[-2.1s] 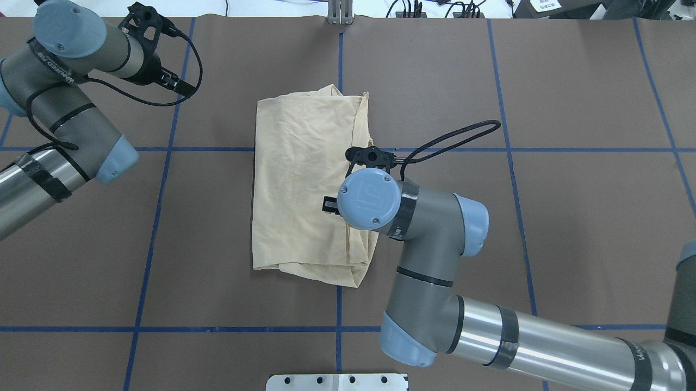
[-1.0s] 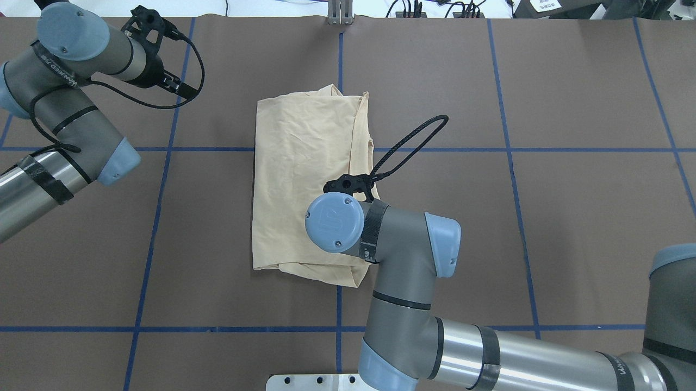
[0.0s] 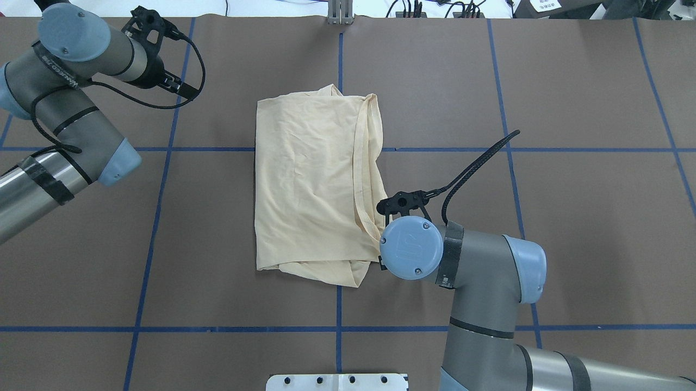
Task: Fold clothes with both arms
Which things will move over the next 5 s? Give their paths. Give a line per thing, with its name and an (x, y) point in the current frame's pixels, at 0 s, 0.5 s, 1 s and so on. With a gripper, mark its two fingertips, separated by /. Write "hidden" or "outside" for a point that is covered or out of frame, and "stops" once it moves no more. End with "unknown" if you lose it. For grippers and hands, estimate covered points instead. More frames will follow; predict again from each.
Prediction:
robot's left gripper: (160, 76)/(193, 94) (160, 76)/(193, 94) (159, 78)/(192, 96) (158, 79)/(191, 98) (159, 80)/(191, 98) (160, 80)/(193, 98) (172, 103)/(207, 115) (211, 200)/(247, 203) (241, 248)/(275, 245) (258, 251)/(282, 249) (259, 259)/(282, 257)
robot's right gripper: (400, 255)/(423, 250) (349, 228)/(384, 221) (356, 218)/(377, 212) (363, 218)/(375, 214) (379, 217)/(380, 216) (404, 227)/(415, 224) (389, 227)/(428, 220) (401, 233)/(444, 232) stops

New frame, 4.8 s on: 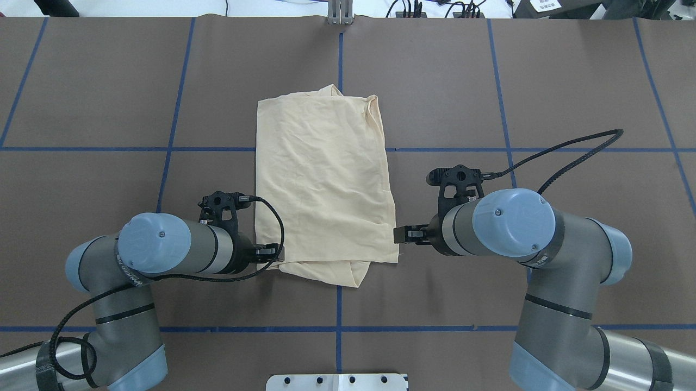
cream folded shirt: (323, 185) (323, 185) (323, 185) (323, 185) (323, 185) (323, 185) (323, 185) (323, 185) (323, 185) (324, 191) (328, 224)
robot's left gripper: (259, 258)/(282, 256) (262, 259)/(281, 258) (272, 259)/(273, 259) (272, 259)/(273, 259) (273, 259)/(274, 259) (273, 259)/(274, 259) (272, 259)/(273, 259) (272, 260)/(272, 260) (272, 260)/(273, 259) (274, 260)/(275, 260) (270, 290)/(271, 290)
robot's right gripper: (403, 237)/(445, 237) (402, 238)/(444, 238) (387, 245)/(428, 253) (361, 240)/(393, 260) (356, 240)/(380, 260) (358, 248)/(381, 267) (359, 253)/(376, 267) (359, 254)/(372, 265) (363, 259)/(363, 259) (363, 258)/(364, 259) (373, 298)/(374, 299)

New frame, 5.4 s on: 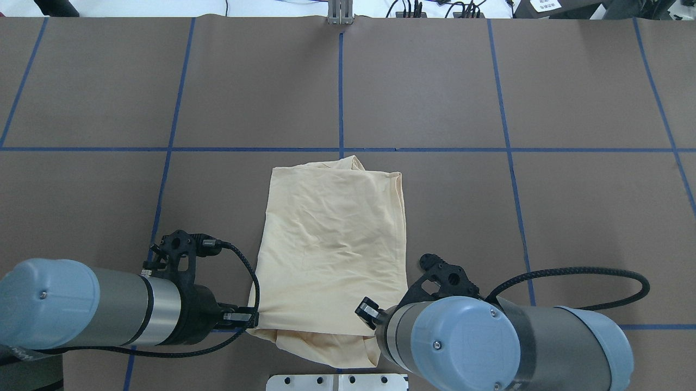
cream folded shirt: (333, 264) (333, 241) (334, 221) (332, 211) (331, 205) (331, 203) (331, 203) (331, 203) (331, 203) (332, 198) (333, 198)
robot's left gripper: (257, 316)/(257, 317) (266, 301)/(266, 301) (265, 214)/(265, 214) (274, 182)/(275, 182) (271, 168)/(272, 168) (259, 153)/(278, 156) (208, 122)/(243, 136) (199, 119)/(234, 134) (193, 122)/(228, 137) stops
robot's right gripper: (380, 329)/(381, 330) (384, 292)/(385, 293) (376, 205)/(378, 206) (366, 170)/(367, 171) (362, 161)/(364, 162) (352, 145)/(379, 160) (329, 164)/(367, 183) (317, 200)/(357, 206) (322, 184)/(360, 184) (337, 131)/(374, 130) (341, 120)/(378, 119)

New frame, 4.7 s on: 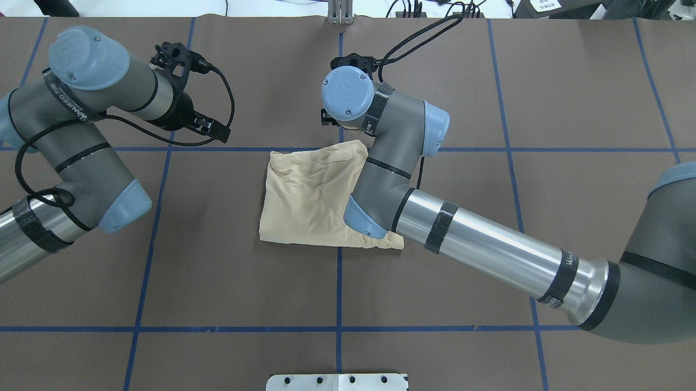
robot's left gripper: (191, 124)/(226, 138) (186, 124)/(221, 139) (137, 117)/(174, 138) (11, 84)/(49, 114) outside outside outside outside outside stops
robot's right gripper: (339, 123)/(377, 122) (345, 118)/(382, 118) (425, 119)/(466, 114) (563, 143)/(605, 131) outside outside outside stops

